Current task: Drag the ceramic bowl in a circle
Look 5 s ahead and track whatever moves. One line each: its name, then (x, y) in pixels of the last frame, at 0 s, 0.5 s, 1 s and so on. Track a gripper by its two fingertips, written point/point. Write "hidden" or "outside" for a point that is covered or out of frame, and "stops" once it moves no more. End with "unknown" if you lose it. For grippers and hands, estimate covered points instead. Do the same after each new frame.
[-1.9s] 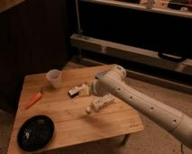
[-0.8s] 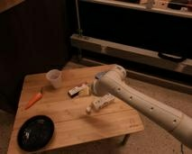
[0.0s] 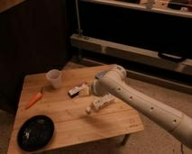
robot's right gripper: (82, 94)/(101, 94) (73, 94)/(92, 93) (59, 108)/(79, 103) (55, 116)/(74, 109) (48, 122)/(66, 112) (46, 127)/(63, 115) (46, 126)/(64, 115) (46, 121)/(66, 112) (39, 126)/(58, 117) (39, 129)/(58, 120) (44, 128)/(54, 123)

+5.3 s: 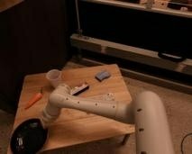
black ceramic bowl: (29, 137) (27, 136) (27, 134) (37, 125) (46, 116) (49, 121) (40, 133) (30, 135) (33, 122) (42, 116) (52, 123)
robot's right gripper: (42, 128)/(45, 126) (35, 133)/(36, 132) (43, 117)/(45, 116) (52, 102)/(53, 101) (60, 103)/(61, 103) (67, 110)/(69, 110) (54, 126)/(55, 125) (39, 123)/(41, 122) (42, 110)/(43, 109) (54, 105)/(55, 104) (68, 111)/(69, 111)

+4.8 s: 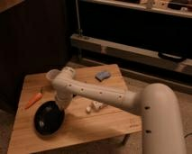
black ceramic bowl: (49, 118) (56, 129) (41, 136) (35, 135) (41, 123) (49, 114) (61, 126) (52, 139) (36, 135) (28, 125) (36, 120)
robot's right gripper: (63, 108)/(64, 107) (70, 120)/(71, 119) (56, 129)/(57, 128) (41, 123)/(42, 122) (46, 107)/(47, 107) (63, 104)/(64, 103) (75, 118)/(76, 117) (65, 127)/(66, 126) (45, 121)/(46, 120) (39, 111)/(40, 110) (50, 108)/(51, 108)

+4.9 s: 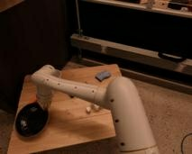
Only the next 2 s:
black ceramic bowl: (32, 120) (53, 122) (62, 135) (50, 145) (29, 138)
robot's right gripper: (47, 108)/(48, 108) (67, 111)/(68, 111) (75, 123)/(76, 123) (60, 130)/(61, 130) (41, 122)/(42, 121)

